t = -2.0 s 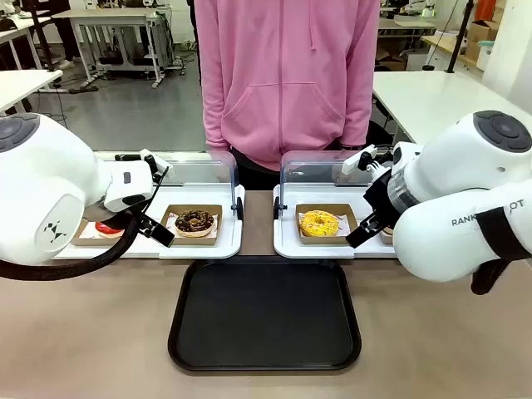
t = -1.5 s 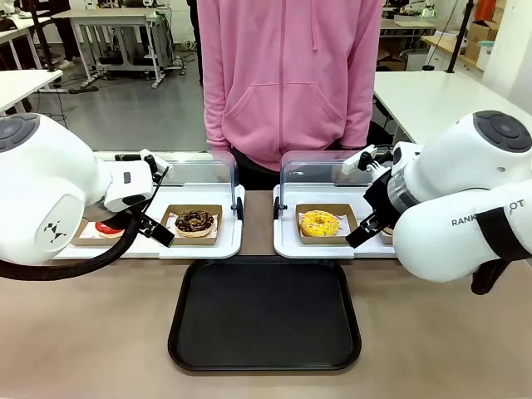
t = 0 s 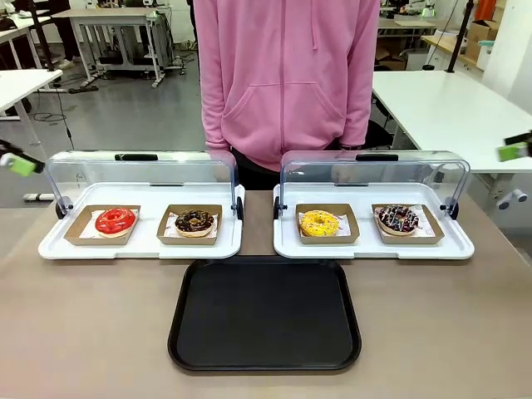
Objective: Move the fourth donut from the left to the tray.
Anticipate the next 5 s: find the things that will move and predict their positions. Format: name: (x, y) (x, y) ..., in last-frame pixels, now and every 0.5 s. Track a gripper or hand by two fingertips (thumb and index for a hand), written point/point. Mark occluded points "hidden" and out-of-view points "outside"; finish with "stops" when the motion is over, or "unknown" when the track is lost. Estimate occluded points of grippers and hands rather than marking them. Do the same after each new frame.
robot's left gripper: (38, 177)/(49, 172) (2, 179)/(17, 164) (8, 177)/(17, 158) (16, 176)/(24, 153) (20, 176)/(27, 152) stops
robot's right gripper: (502, 148)/(496, 156) outside outside stops

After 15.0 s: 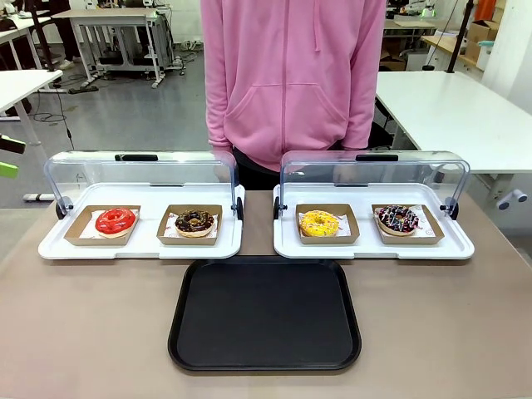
hand on the left: (230, 177)/(224, 183) (230, 177)/(224, 183) (230, 177)/(224, 183) (229, 177)/(224, 183) (229, 177)/(224, 183) (229, 177)/(223, 183) (228, 177)/(222, 183) (221, 177)/(215, 183) (211, 178)/(205, 183) (208, 178)/(202, 184) (219, 177)/(213, 183)
hand on the right: (337, 178)/(343, 185) (337, 178)/(343, 185) (336, 178)/(342, 185) (336, 178)/(342, 185) (336, 178)/(342, 185) (392, 121)/(384, 139) (420, 121)/(422, 150) (414, 130)/(417, 157) (411, 132)/(415, 158) stops
robot's right gripper: outside outside outside outside outside outside outside outside outside outside (530, 146)/outside

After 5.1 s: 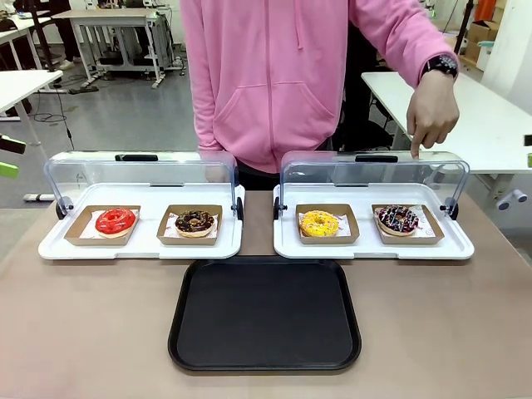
robot's right gripper: (521, 144)/(526, 161) (470, 165)/(483, 195) (447, 198)/(459, 232) (446, 203)/(456, 237) (444, 206)/(454, 240) (434, 217)/(444, 249) (428, 215)/(437, 247) (426, 217)/(435, 248) (424, 224)/(430, 247) (425, 233)/(428, 245) (426, 242)/(426, 243)

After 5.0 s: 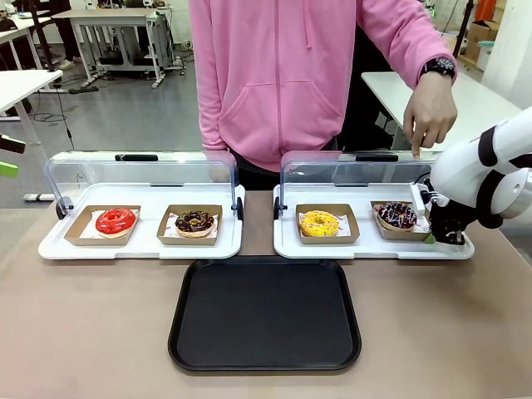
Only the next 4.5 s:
chocolate donut with white drizzle in a cardboard box: (406, 220) (406, 219) (406, 218) (401, 202) (372, 208) (353, 212) (346, 214) (295, 245) (263, 278) (261, 292)
hand on the right: (409, 139)/(416, 158) (336, 158)/(338, 180) (336, 177)/(341, 185) (334, 177)/(339, 185) (334, 178)/(340, 185) (334, 178)/(340, 185) (333, 178)/(339, 185) outside outside (334, 178)/(340, 185)
robot's right gripper: (426, 242)/(426, 243) (427, 241)/(427, 242) (428, 234)/(428, 235) (425, 224)/(425, 224) (395, 231)/(395, 232) (377, 240)/(377, 241) (365, 242)/(365, 243) (311, 277)/(311, 277) (290, 308)/(290, 309) (288, 324)/(288, 325)

